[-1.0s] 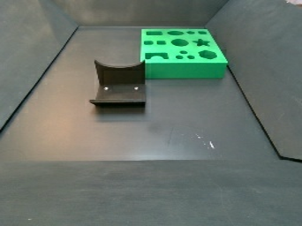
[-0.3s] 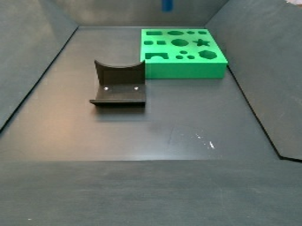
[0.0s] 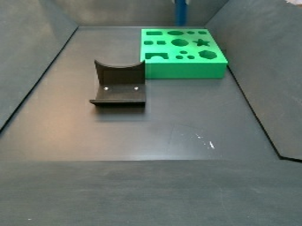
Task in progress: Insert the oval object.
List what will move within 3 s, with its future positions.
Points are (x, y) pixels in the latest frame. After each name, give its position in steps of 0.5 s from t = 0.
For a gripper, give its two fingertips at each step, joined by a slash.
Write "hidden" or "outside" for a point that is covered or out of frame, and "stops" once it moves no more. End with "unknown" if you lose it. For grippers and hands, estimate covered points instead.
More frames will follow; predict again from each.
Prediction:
blue oval peg: (181, 9) (186, 10) (177, 14) (175, 17) (177, 17) (178, 18) (170, 26)
robot gripper: (174, 2)/(188, 4) (179, 3)/(193, 5) (170, 6)/(182, 9) (174, 10)/(176, 14) (178, 12)/(178, 16) (179, 13)/(178, 17) (171, 22)/(169, 26)

